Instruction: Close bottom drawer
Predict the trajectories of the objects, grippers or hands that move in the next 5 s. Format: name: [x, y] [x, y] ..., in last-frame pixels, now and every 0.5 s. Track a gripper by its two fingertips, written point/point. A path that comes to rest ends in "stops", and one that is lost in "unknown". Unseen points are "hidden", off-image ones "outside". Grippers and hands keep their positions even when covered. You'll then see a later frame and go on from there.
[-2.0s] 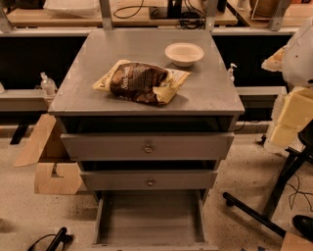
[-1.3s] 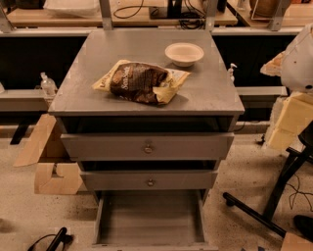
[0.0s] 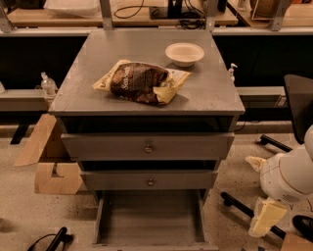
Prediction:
robot gripper: [246, 159]/[254, 234] [243, 163]/[249, 237] [230, 175]/[235, 245] [219, 192]/[223, 249] [212, 200]/[214, 249] [211, 200]/[212, 249] [209, 207]/[211, 249] [203, 236]/[206, 249] outside outside outside

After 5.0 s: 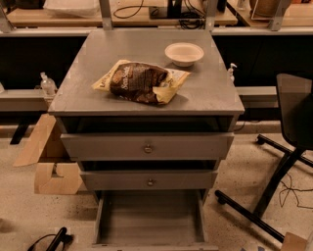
grey drawer with small knob: [151, 222] [151, 222] [151, 222] [151, 219] [151, 216] [151, 212] [150, 208] [150, 203] [150, 200] [150, 199] [150, 197]
robot gripper: outside outside outside [180, 249]/[180, 249] [178, 249]/[178, 249] [175, 247]/[175, 249] [173, 239]/[173, 244] [168, 229]/[168, 233] [165, 225]/[165, 228] [163, 223]/[163, 227] [163, 219]/[163, 223]

